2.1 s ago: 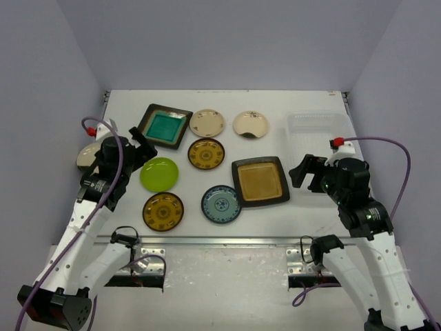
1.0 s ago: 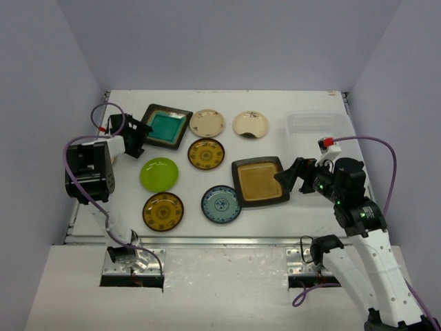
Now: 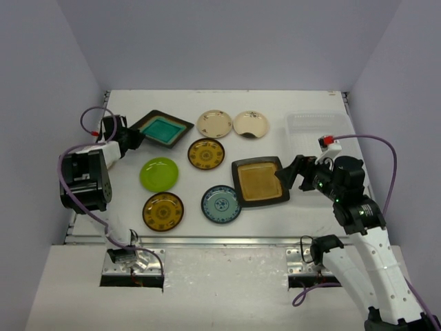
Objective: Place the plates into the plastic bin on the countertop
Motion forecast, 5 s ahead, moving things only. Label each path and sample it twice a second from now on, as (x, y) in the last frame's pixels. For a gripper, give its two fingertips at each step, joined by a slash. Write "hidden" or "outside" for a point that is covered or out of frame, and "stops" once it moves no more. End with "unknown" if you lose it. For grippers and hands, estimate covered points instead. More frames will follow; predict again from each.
teal square plate: (161, 129) (170, 135) (213, 146) (231, 150) (292, 142) (328, 142) (320, 148) (320, 149) (319, 155) stops
robot's left gripper: (143, 135)/(143, 135) (143, 136)/(143, 136) (190, 144)/(190, 144) (192, 149)/(198, 141) (158, 133)/(177, 129) (161, 164)/(181, 162) (161, 163)/(181, 161) (167, 165)/(186, 162) (182, 164)/(201, 161) (218, 160)/(238, 161) (226, 171)/(245, 171)
robot's right gripper: (277, 172)/(297, 170) (258, 161)/(274, 160) (240, 144)/(253, 146) (243, 149)/(243, 149) (318, 146)/(318, 146) (336, 156)/(336, 156) (328, 159)/(328, 159) (328, 140)/(328, 163) (327, 131)/(331, 154) (303, 131)/(313, 145) (294, 143)/(303, 153)

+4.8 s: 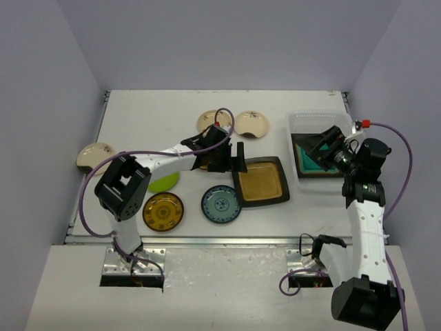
amber square plate: (260, 181) (262, 182) (263, 183) (255, 183) (251, 181) (248, 178) (249, 170) (247, 170) (254, 158) (294, 141) (323, 151)
robot's left gripper: (226, 169)/(245, 170) (232, 172)/(246, 172) (240, 171)/(241, 170) (232, 171)/(233, 171) (229, 167)/(229, 167) (227, 162)/(227, 162) (223, 154)/(223, 154) (222, 154)/(222, 154) (211, 130)/(221, 121) (175, 125)/(191, 114) (167, 160)/(189, 161)
robot's right gripper: (297, 140)/(306, 151) (293, 147)/(301, 155) (292, 149)/(299, 158) (292, 150)/(299, 159) (290, 152)/(297, 162) (286, 156)/(293, 167) (275, 165)/(282, 172) (270, 166)/(270, 166) (275, 160)/(275, 160) (313, 151)/(313, 151) (331, 164)/(331, 164)

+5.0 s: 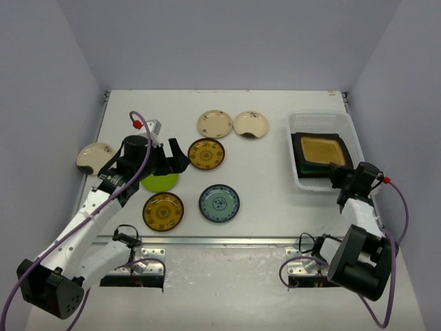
blue patterned round plate: (219, 203) (219, 203) (219, 203) (219, 203) (219, 203) (218, 204) (258, 172) (312, 146) (319, 155) stops
robot's left gripper: (167, 161)/(189, 161) (166, 165)/(188, 167) (165, 165)/(188, 167) (141, 161)/(166, 157) (140, 162)/(166, 158) (144, 161)/(169, 158) (144, 161)/(169, 158) (145, 162)/(170, 159) (146, 162)/(171, 160) (137, 161)/(163, 156) (142, 161)/(167, 157)
robot's right gripper: (331, 164)/(331, 164) (331, 155)/(329, 167) (333, 145)/(332, 168) (265, 133)/(278, 143) (226, 187)/(241, 182) (232, 195)/(232, 195) (263, 160)/(263, 160) (333, 164)/(333, 164) (329, 150)/(337, 168) (240, 149)/(257, 153) (216, 152)/(229, 156)

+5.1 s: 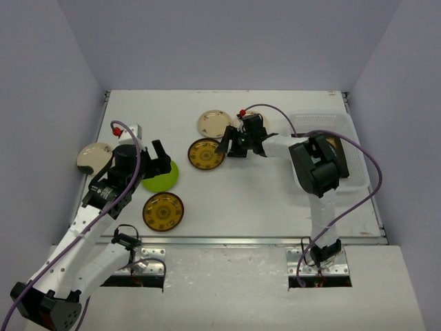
yellow patterned round plate: (206, 154) (220, 148) (276, 134) (317, 153) stops
cream plate with small motifs: (215, 124) (215, 124) (215, 124) (215, 124) (215, 124) (215, 124) (215, 124) (213, 127) (212, 135) (230, 156) (248, 159)
robot's left gripper: (142, 161)/(167, 158) (143, 161)/(168, 158) (144, 160)/(169, 158) (145, 160)/(170, 158) (149, 161)/(173, 158) (188, 148)/(204, 138) (197, 132)/(207, 125) (203, 130)/(203, 130) (187, 140)/(187, 140) (212, 158)/(212, 158) (194, 161)/(211, 157)
robot's right gripper: (216, 151)/(227, 154) (222, 154)/(222, 154) (296, 129)/(296, 129) (333, 164)/(334, 167) (328, 141)/(338, 160) (288, 147)/(297, 157) (288, 154)/(298, 159) (284, 160)/(291, 166) (272, 152)/(279, 158) (242, 154)/(250, 156) (273, 150)/(273, 150)

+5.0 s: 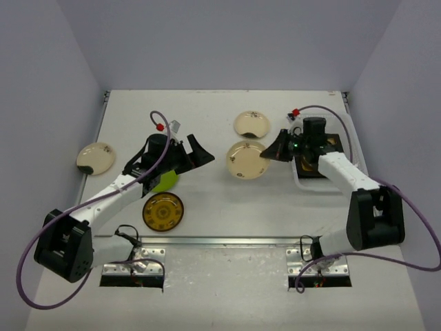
cream plate with small motifs: (248, 159) (321, 151) stops
cream plate with dark patch: (252, 125) (252, 125) (252, 125) (252, 125) (252, 125) (246, 130) (238, 141) (248, 156) (253, 162) (252, 161) (304, 149)
robot's left gripper: (197, 162)/(214, 158) (187, 166)/(206, 163) (190, 171)/(209, 168) (215, 150)/(231, 144) (231, 127)/(241, 121) (239, 123)/(239, 123) (221, 136)/(221, 136) (236, 154)/(236, 154) (236, 155)/(236, 155) (235, 153)/(235, 153) (199, 147)/(219, 145)
robot's right gripper: (262, 154)/(262, 154) (334, 157)/(334, 158) (333, 148)/(342, 169) (294, 147)/(305, 160) (287, 158)/(296, 167) (285, 164)/(292, 173) (282, 160)/(288, 170) (269, 153)/(274, 157) (266, 157)/(277, 162) (267, 160)/(269, 161) (316, 152)/(316, 152)

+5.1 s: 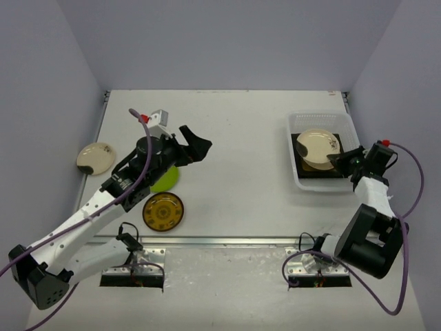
cream plate with dark patch: (96, 159) (96, 159) (96, 159) hidden hidden (102, 149) (124, 149) (171, 130) (223, 152) (235, 144) (318, 134)
robot's left gripper: (188, 145)/(210, 142) (163, 159)/(186, 151) (121, 168)/(133, 148) (103, 185)/(105, 164) (98, 181)/(98, 161) (99, 169)/(99, 167) (112, 161)/(112, 161) (159, 138)/(159, 138) (204, 153)/(204, 153) (193, 154)/(207, 148) (163, 154)/(183, 146)
robot's right gripper: (329, 156)/(329, 156) (332, 147)/(339, 166) (284, 142)/(297, 152) (277, 151)/(286, 158) (277, 152)/(285, 160) (277, 152)/(285, 160) (277, 151)/(284, 158) (262, 151)/(265, 157) (242, 152)/(248, 156) (245, 152)/(245, 152) (328, 151)/(328, 151)

